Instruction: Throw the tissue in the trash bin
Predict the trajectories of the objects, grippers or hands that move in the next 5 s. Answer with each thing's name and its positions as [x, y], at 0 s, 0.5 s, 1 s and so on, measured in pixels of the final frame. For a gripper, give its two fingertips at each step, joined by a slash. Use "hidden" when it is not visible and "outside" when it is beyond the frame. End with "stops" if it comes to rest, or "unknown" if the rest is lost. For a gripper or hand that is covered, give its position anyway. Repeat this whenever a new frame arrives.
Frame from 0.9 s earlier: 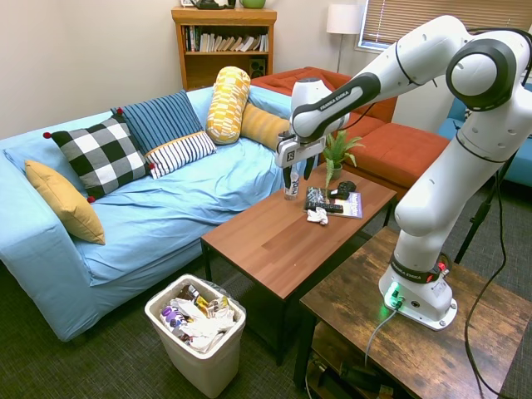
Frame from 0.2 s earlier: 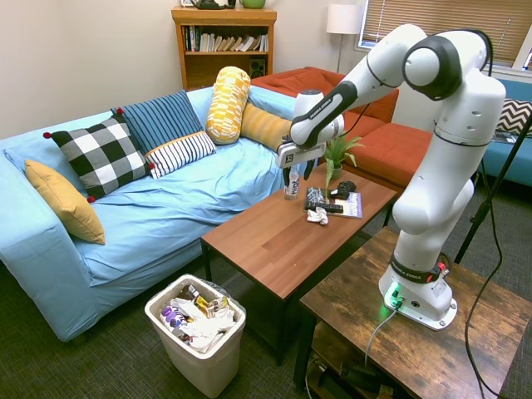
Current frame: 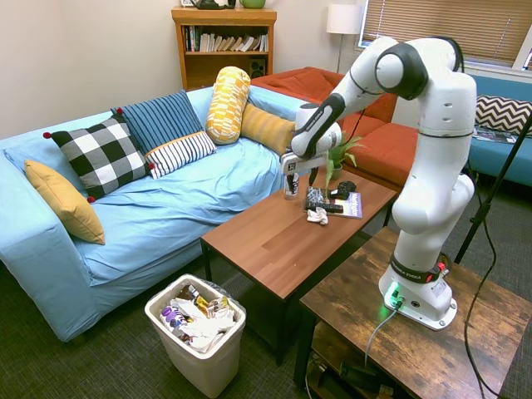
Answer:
crumpled white tissue: [318, 216] [318, 216] [323, 216] [322, 217] [320, 217] [308, 217] [276, 215] [247, 225] [225, 258] [203, 291] [190, 311]
robot gripper: [292, 193]/[310, 185] [299, 209]/[317, 204] [307, 219]/[325, 214] [309, 220]/[323, 216] [311, 221]/[320, 217] [301, 219]/[306, 216] [267, 215]/[273, 212] [239, 221]/[245, 218] [219, 247]/[227, 242] [199, 272]/[209, 266] [187, 288]/[198, 280]

